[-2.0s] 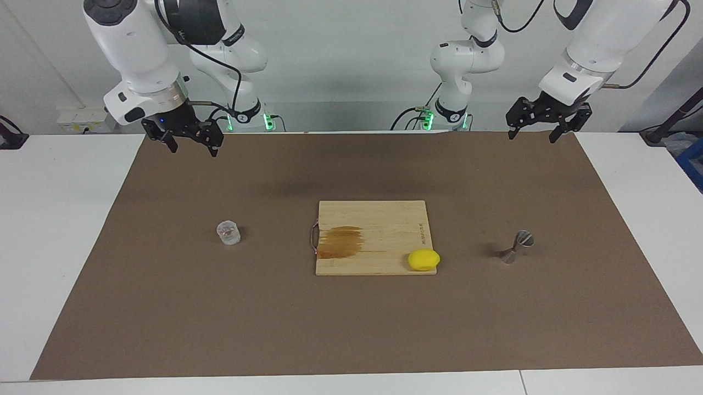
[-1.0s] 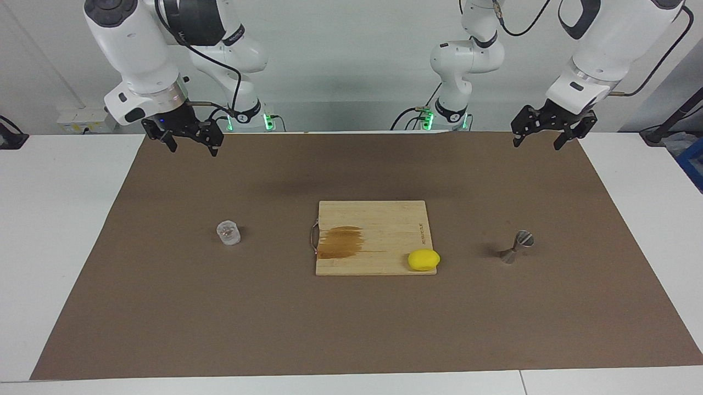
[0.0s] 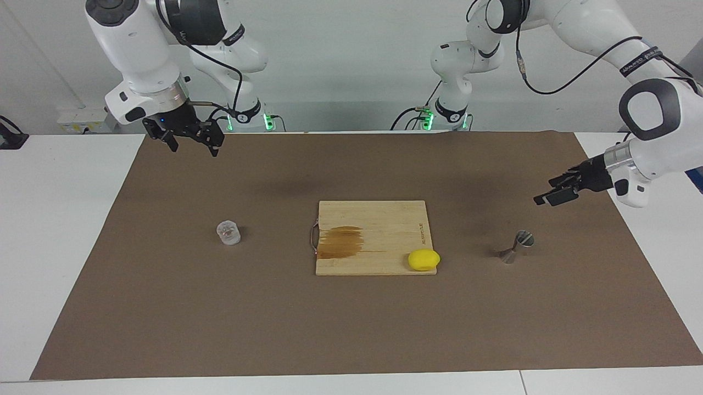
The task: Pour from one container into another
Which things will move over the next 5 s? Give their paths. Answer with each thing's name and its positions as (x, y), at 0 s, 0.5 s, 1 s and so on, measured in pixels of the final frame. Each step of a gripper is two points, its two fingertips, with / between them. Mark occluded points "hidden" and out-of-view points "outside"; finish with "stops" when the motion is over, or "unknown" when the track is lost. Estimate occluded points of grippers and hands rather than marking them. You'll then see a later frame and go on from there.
metal jigger: (517, 247) (517, 247) (517, 247) (517, 247) (517, 247) (517, 247) (517, 247) (513, 246) (483, 240) (424, 234) (372, 237)
robot's left gripper: (538, 200)/(552, 184) (558, 224)/(547, 197) (558, 235)/(536, 208) (547, 242)/(524, 215) (546, 250)/(522, 225) (539, 253)/(515, 227) (533, 252)/(514, 232) (527, 248)/(514, 234) (498, 241)/(487, 225) (429, 237)/(421, 220) (363, 242)/(353, 227)
robot's right gripper: (177, 149)/(214, 153) (176, 150)/(211, 157) (175, 156)/(202, 172) (177, 161)/(190, 184) (181, 174)/(182, 200) (193, 202)/(188, 231) (204, 209)/(199, 236) (211, 217)/(207, 242) (219, 220)/(216, 245) (227, 221)/(224, 247) (227, 221)/(224, 246)

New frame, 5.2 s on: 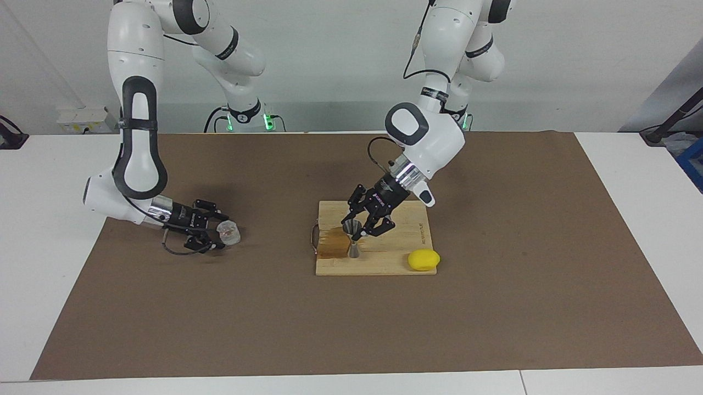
small clear plastic cup: (228, 233) (228, 233) (228, 231) (227, 231) (231, 232) (243, 231) (258, 230) (291, 230) (314, 230) (326, 229) (331, 227)
robot's left gripper: (355, 240)/(345, 226) (352, 238)/(343, 224) (345, 234)/(336, 221) (344, 234)/(335, 221) (344, 236)/(334, 220) (336, 222)/(326, 197) (371, 215)/(371, 190) (430, 220)/(439, 199) (498, 221)/(511, 204) (552, 187)/(577, 179) (535, 152)/(571, 151)
robot's right gripper: (228, 221)/(224, 246) (230, 221)/(227, 245) (234, 225)/(232, 243) (232, 229)/(230, 243) (235, 230)/(232, 244) (247, 229)/(243, 244) (268, 228)/(264, 244) (298, 228)/(295, 244) (316, 229)/(314, 245) (322, 229)/(323, 244) (324, 228)/(326, 242)

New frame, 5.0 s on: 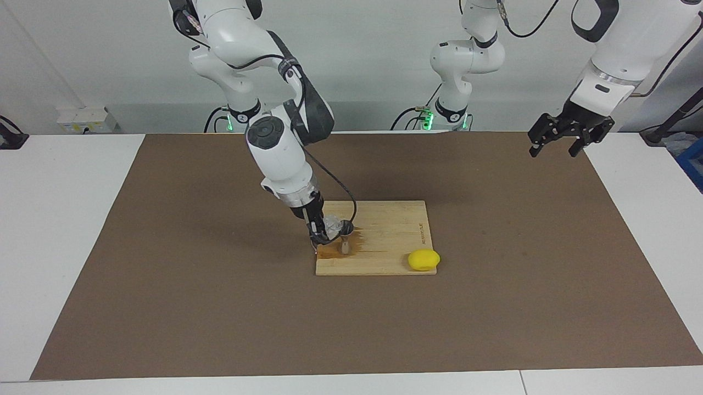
small clear plastic cup: (331, 227) (330, 227) (327, 228) (325, 227) (326, 227) (327, 228) (324, 229) (295, 235) (260, 232) (240, 228) (224, 224)
robot's left gripper: (536, 154)/(572, 153) (523, 131)/(561, 132) stops
robot's right gripper: (324, 228)/(326, 242) (321, 227)/(325, 241) (320, 225)/(324, 239) (319, 226)/(324, 240) (321, 226)/(327, 240) (322, 227)/(326, 241) (318, 229)/(320, 244) (295, 235)/(296, 251) (262, 232)/(262, 247) (242, 225)/(243, 238) (227, 223)/(228, 235)

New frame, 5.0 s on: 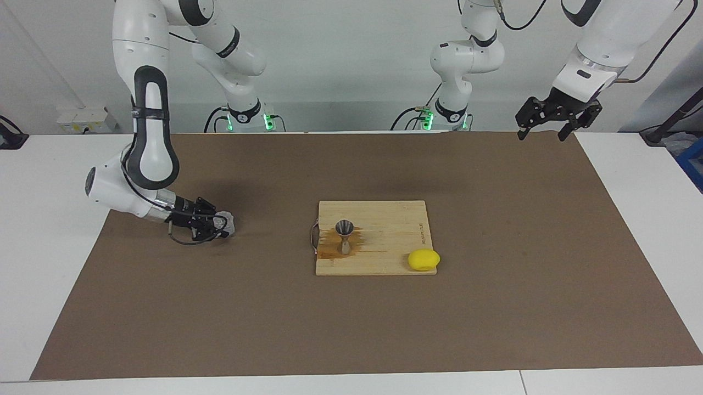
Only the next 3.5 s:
robot's right gripper: (227, 223)/(228, 235) (223, 222)/(223, 234) (215, 215)/(216, 237) (207, 200)/(222, 216) (228, 193)/(257, 202) (206, 172)/(242, 178) (182, 150)/(219, 158) (172, 148)/(209, 155)

